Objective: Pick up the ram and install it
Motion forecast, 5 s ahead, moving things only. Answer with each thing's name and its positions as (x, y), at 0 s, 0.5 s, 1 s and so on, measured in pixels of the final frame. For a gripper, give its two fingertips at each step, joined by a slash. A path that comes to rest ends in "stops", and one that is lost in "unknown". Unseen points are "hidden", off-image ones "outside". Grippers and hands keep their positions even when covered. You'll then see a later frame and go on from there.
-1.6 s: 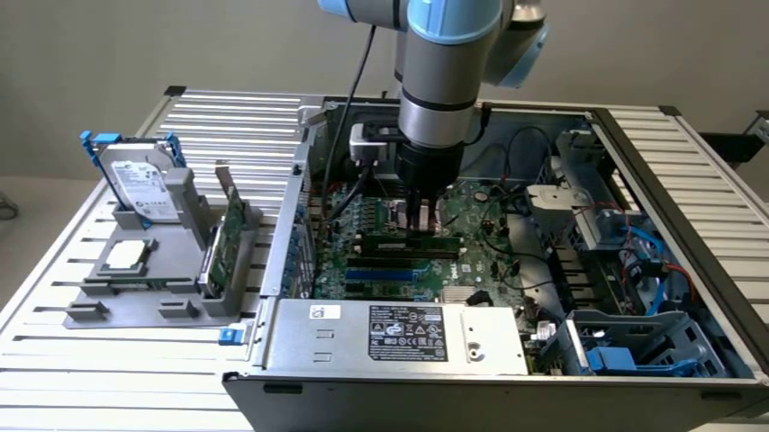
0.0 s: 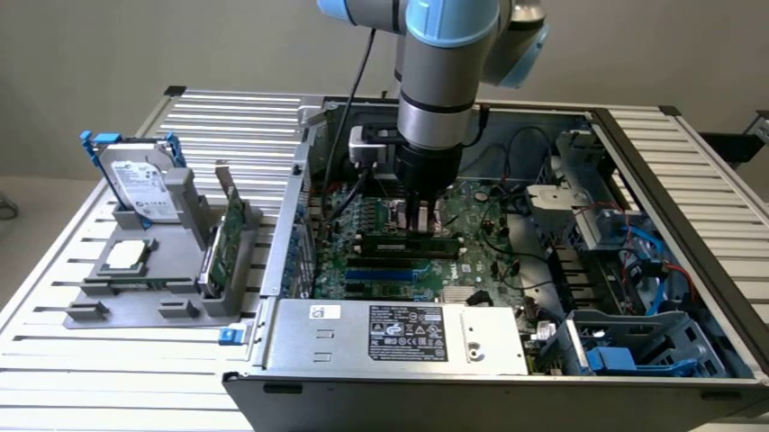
gripper: (412, 244)/(412, 246) (412, 240)/(412, 247) (413, 229)/(413, 242) (414, 223)/(414, 233) (414, 227)/(414, 228) (414, 227)/(414, 227) (414, 227)/(414, 227) (414, 227)/(414, 227) (407, 228)/(407, 229) (405, 232)/(405, 233) (402, 237)/(402, 237)

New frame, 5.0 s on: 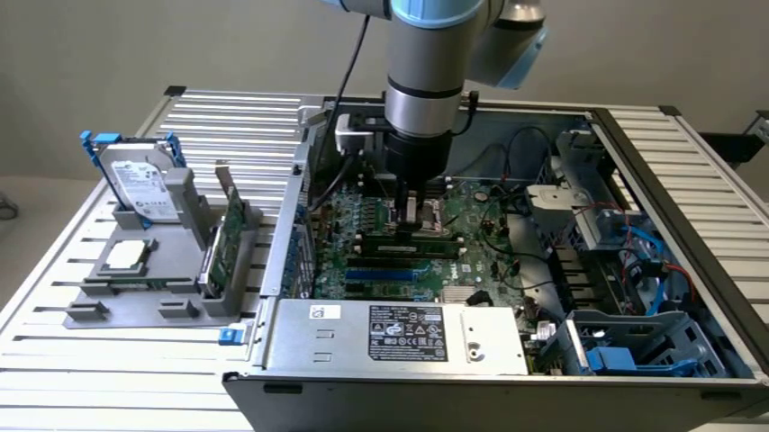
gripper: (402, 237)/(402, 237) (402, 238)/(402, 239) (402, 239)/(402, 240) (402, 241)/(402, 241) (402, 240)/(402, 241) (404, 231)/(404, 231) (410, 229)/(410, 229) (416, 230)/(416, 230) stops

